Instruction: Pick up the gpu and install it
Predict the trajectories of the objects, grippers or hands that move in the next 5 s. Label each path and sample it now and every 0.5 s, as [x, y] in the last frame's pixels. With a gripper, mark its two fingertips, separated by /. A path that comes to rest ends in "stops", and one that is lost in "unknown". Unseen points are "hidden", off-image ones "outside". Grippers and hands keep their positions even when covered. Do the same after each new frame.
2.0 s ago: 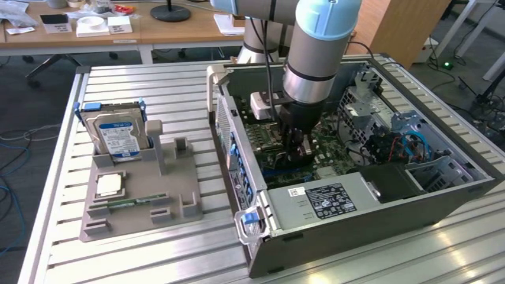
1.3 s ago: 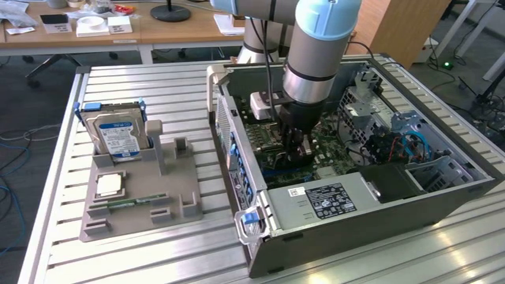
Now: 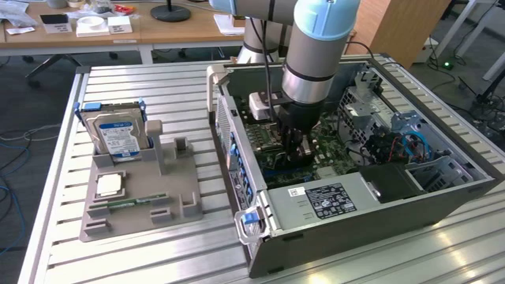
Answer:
gripper: [284, 157]/[286, 164] [283, 158]/[286, 164] [283, 158]/[286, 164] [283, 158]/[286, 164] [283, 158]/[286, 164] [283, 158]/[286, 164] [282, 157]/[286, 165] [281, 153]/[288, 168] [281, 152]/[288, 167] [282, 149]/[289, 164] [284, 143]/[291, 158]

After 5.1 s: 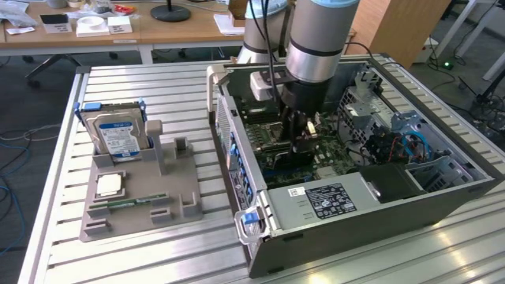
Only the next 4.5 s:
gripper: [284, 141]/[291, 157] [286, 136]/[293, 151] [287, 132]/[295, 148] [287, 132]/[295, 147] stops

